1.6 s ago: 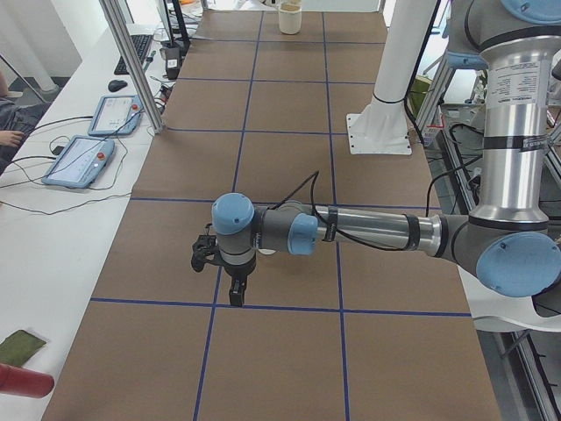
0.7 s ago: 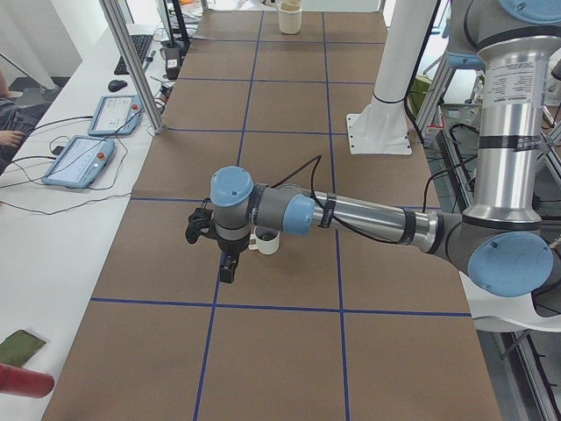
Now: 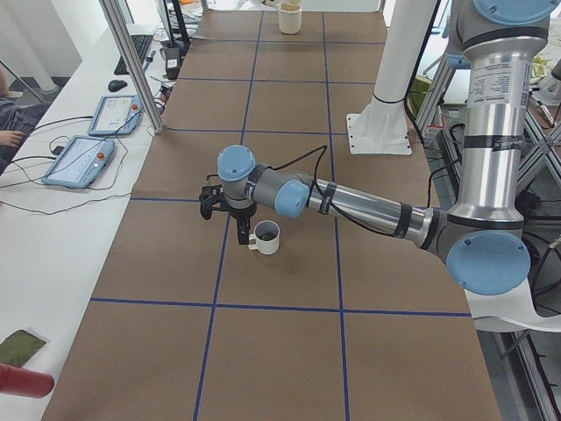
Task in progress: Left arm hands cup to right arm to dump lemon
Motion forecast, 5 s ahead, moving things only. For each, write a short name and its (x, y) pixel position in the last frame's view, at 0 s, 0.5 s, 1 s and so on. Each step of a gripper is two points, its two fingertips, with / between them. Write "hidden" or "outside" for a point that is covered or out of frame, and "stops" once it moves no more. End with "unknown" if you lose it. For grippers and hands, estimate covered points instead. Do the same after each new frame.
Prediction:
white mug: (266, 238) (266, 238) (266, 238) (266, 238) (266, 237) (253, 211) (232, 172) (223, 140) (219, 114) (223, 108) (229, 102)
robot's left gripper: (245, 241)/(245, 214) (253, 243)/(252, 219) (263, 249)/(262, 227) (268, 255)/(266, 234) (268, 249)/(268, 245) (261, 229)/(260, 228) (234, 179)/(234, 178) (223, 134)/(223, 133) (223, 117)/(223, 116) (227, 110)/(227, 110) (234, 102)/(233, 102)
robot's right gripper: (273, 4)/outside (273, 4)/outside (273, 3)/outside (273, 3)/outside (273, 3)/outside (270, 1)/outside outside (250, 24)/(248, 20) (247, 51)/(241, 45) (253, 59)/(244, 55) (265, 79)/(254, 71)

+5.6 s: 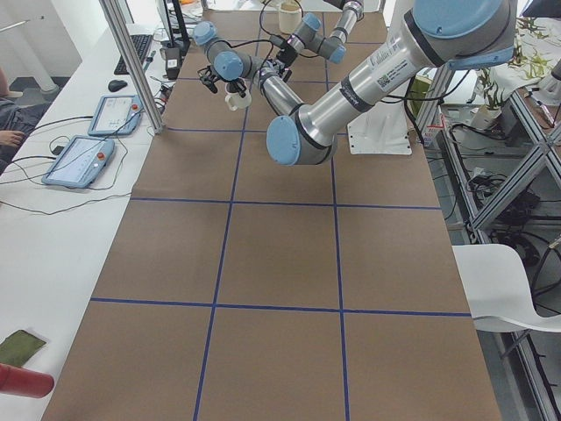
white mug: (239, 96) (246, 93) (253, 91) (256, 89) (258, 88) (260, 87) (261, 87) (262, 86) (262, 85) (261, 82) (260, 78)
robot's left gripper: (244, 96)/(243, 96) (255, 96)/(254, 95) (258, 91)/(258, 90) (262, 88)/(261, 88) (263, 88)/(263, 87) (266, 85)/(265, 85) (267, 84)/(266, 84) (268, 84)/(267, 83) (269, 84)/(266, 81) (270, 84)/(260, 73) (252, 83)/(240, 70)

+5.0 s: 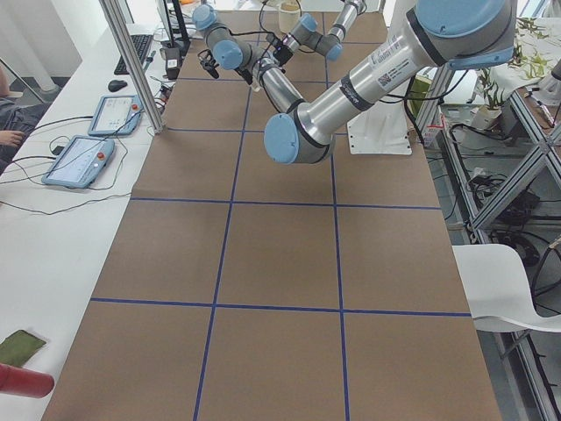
white mug: (260, 78) (253, 40) (247, 6) hidden hidden hidden hidden hidden hidden hidden hidden
robot's left gripper: (251, 83)/(238, 70) (234, 88)/(221, 74) (233, 108)/(222, 91) stops
robot's right gripper: (265, 84)/(257, 75) (251, 52)/(248, 42) (252, 15)/(249, 8) (267, 3)/outside (282, 3)/(280, 2) (289, 1)/(288, 3) outside/(291, 2) outside outside outside outside

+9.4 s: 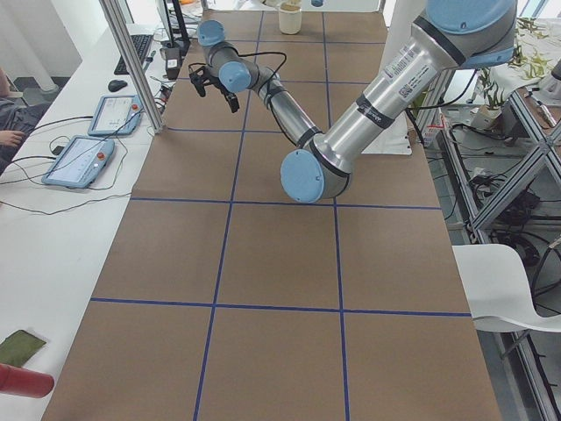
white mug: hidden hidden hidden hidden hidden hidden hidden (239, 17) (242, 30) hidden hidden
robot's left gripper: (234, 112)/(225, 94) (234, 112)/(225, 94) (235, 112)/(226, 94) (235, 113)/(226, 95) (234, 114)/(226, 97) (235, 117)/(227, 99) (237, 117)/(229, 99) (238, 116)/(230, 98) (245, 113)/(238, 95) (250, 105)/(243, 88) (253, 93)/(246, 76)
robot's right gripper: outside outside outside outside outside outside (251, 6)/outside (240, 32)/(234, 22) (239, 50)/(233, 38) (245, 62)/(240, 49) (254, 76)/(249, 62)

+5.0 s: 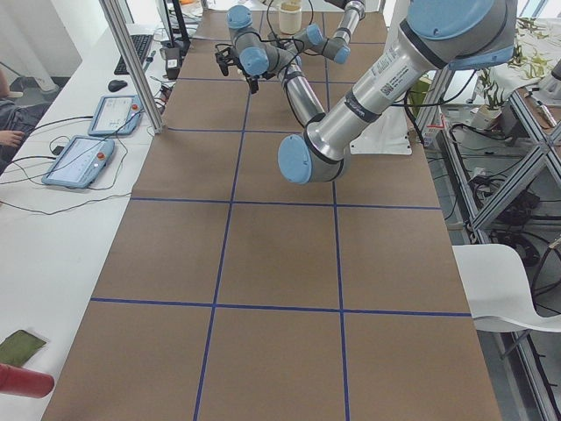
robot's left gripper: (253, 93)/(246, 75) (254, 90)/(247, 72) (257, 88)/(251, 70) (263, 87)/(258, 68) (265, 86)/(260, 70) (263, 87)/(258, 72) (262, 84)/(259, 76) (261, 81)/(260, 76) (261, 80)/(260, 76) (262, 79)/(261, 78) (258, 78)/(257, 77)

